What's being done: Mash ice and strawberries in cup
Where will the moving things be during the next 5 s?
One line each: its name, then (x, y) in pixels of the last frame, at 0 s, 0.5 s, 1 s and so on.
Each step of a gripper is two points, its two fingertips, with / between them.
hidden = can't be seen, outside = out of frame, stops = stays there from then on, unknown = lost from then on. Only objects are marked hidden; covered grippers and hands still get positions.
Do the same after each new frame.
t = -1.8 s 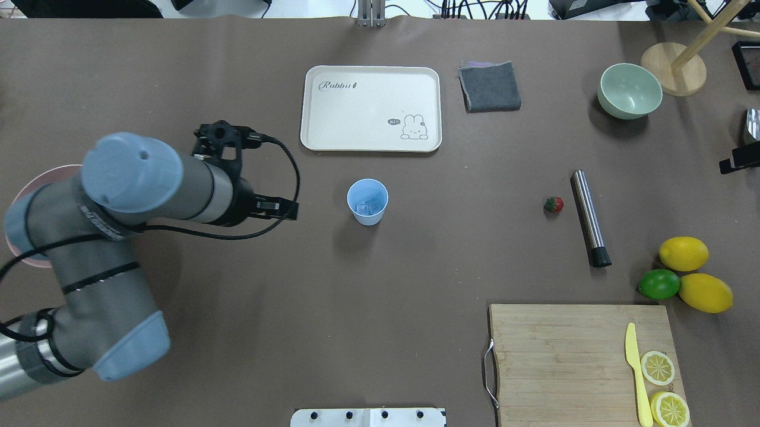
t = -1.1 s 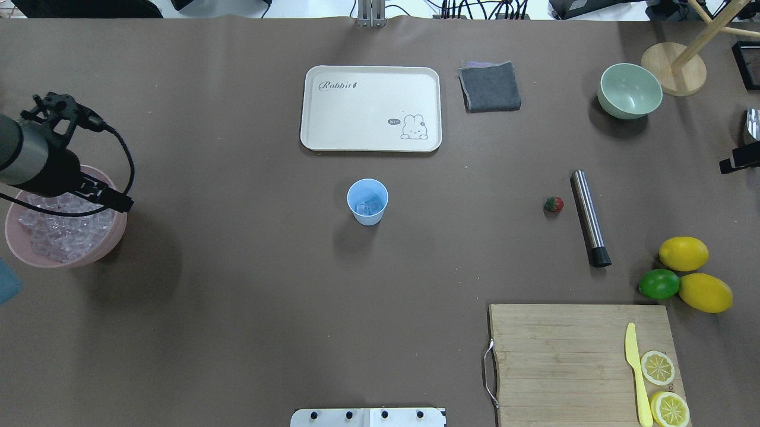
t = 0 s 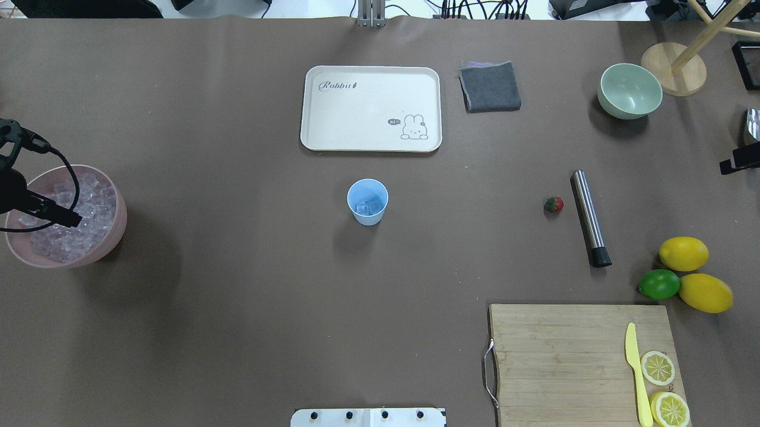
clear ice cube: (83, 250) (83, 250) (83, 250) (83, 250) (83, 251) (84, 253) (84, 253) (84, 253) (84, 253) (84, 253) (81, 228)
robot's left gripper: (36, 203)/(77, 221) (32, 220)/(75, 231) (47, 236)/(90, 242) (42, 250)/(79, 254) (56, 256)/(83, 258) (62, 259)/(88, 261) (68, 258)/(88, 260) (70, 258)/(89, 260) (76, 257)/(87, 258) (75, 254)/(86, 255) (69, 224)/(79, 226)

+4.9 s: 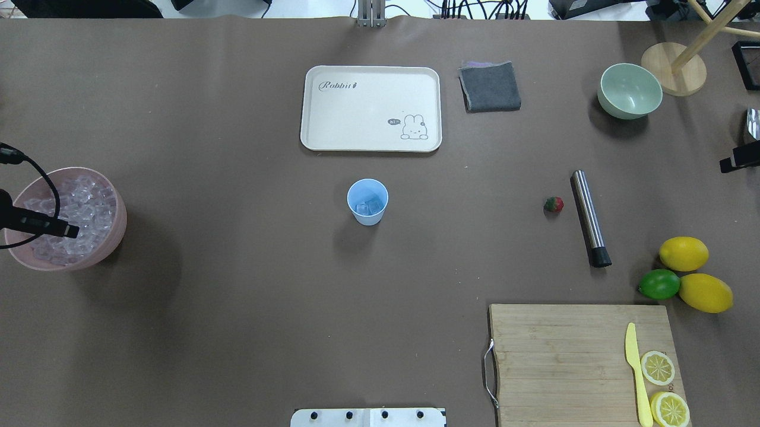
clear ice cube: (76, 234) (119, 177) (197, 175) (279, 177) (340, 178) (368, 184) (373, 199) (367, 202) stops
robot's left gripper: (67, 229)/(78, 232) (111, 172)/(121, 174) (196, 170)/(206, 170) (292, 181)/(303, 178) (343, 181)/(354, 177) (354, 190)/(366, 186) (340, 204)/(377, 194) (278, 212)/(327, 214) (130, 170)/(186, 182) outside outside
robot's right gripper: (719, 171)/outside (719, 171)/outside (719, 171)/outside (719, 170)/outside (719, 170)/outside (719, 170)/outside (719, 170)/outside (712, 166)/(758, 166) (677, 164)/(722, 166) (597, 162)/(643, 168) (536, 166)/(582, 172)

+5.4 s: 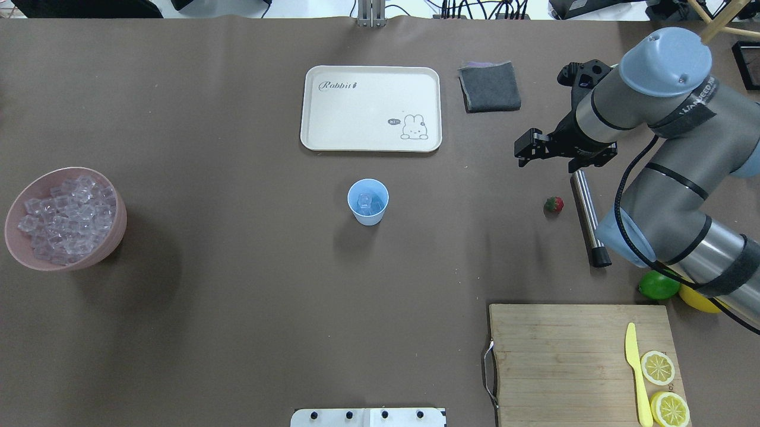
red strawberry: (553, 205) (553, 205) (553, 205) (553, 205) (553, 205) (526, 197) (480, 183) (432, 172) (386, 178) hidden (367, 210)
robot's right gripper: (518, 166)/(563, 171) (519, 174)/(563, 177) (530, 190)/(571, 191) (532, 202)/(573, 202) (530, 210)/(565, 209) (535, 212)/(554, 212) (499, 193)/(517, 193) (417, 176)/(436, 176) (367, 189)/(386, 190) (350, 208)/(368, 210) (335, 201)/(381, 207)

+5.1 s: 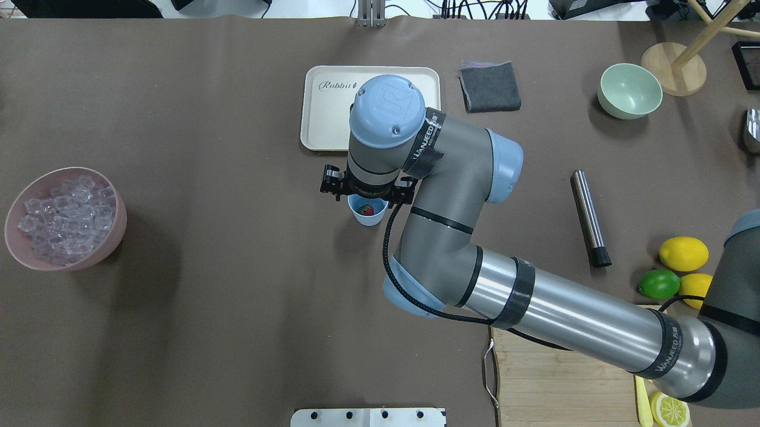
robot's right gripper: (336, 199)/(384, 205) (387, 188)/(436, 194) (510, 163)/(561, 157) (577, 170)/(623, 161) (600, 191)/(644, 182) (574, 183)/(615, 177) (573, 187)/(610, 183) (571, 193)/(603, 191) (569, 200)/(594, 199) (570, 204)/(591, 203) (569, 206)/(581, 205)

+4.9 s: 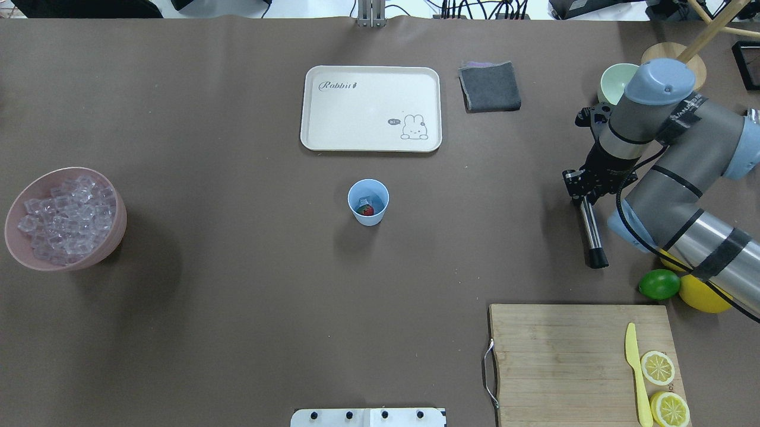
steel muddler with black tip: (589, 219) (567, 200) (525, 188) (481, 176) (436, 165) (399, 159) (369, 143) (363, 115) (366, 126) (366, 144) (367, 160)
robot's right gripper: (571, 206)/(583, 205) (551, 188)/(563, 187) (534, 158)/(547, 156) (488, 134)/(502, 130) (419, 146)/(434, 141) (376, 152)/(392, 147) (354, 128)/(371, 123) (345, 88)/(361, 84) (354, 121)/(368, 116) (358, 149)/(372, 144) (353, 145)/(367, 140)

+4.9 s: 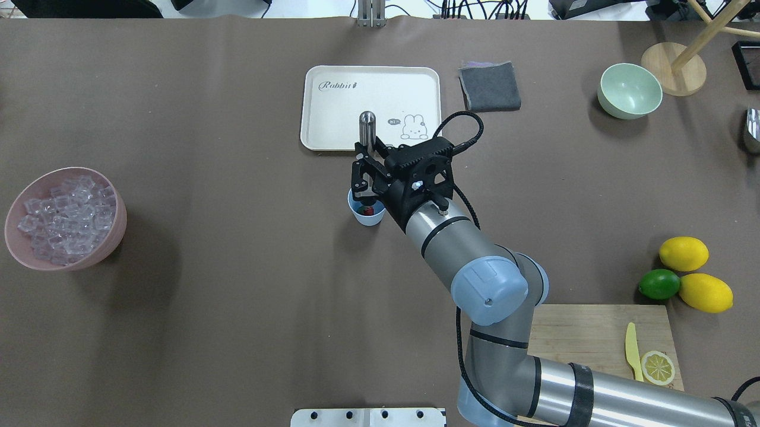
steel muddler with black tip: (367, 160) (369, 161) (370, 163) (369, 158) (372, 130) (399, 95) (466, 93) (534, 146) (562, 176) (583, 201) (602, 223)
robot's right gripper: (355, 147)/(369, 142) (349, 129)/(364, 124) (357, 149)/(371, 144) (356, 148)/(370, 143) (352, 115)/(367, 110) (385, 72)/(402, 71) (458, 70)/(474, 73) (540, 146)/(555, 146) (576, 187)/(590, 186) (585, 209)/(598, 208) (583, 210)/(596, 209)

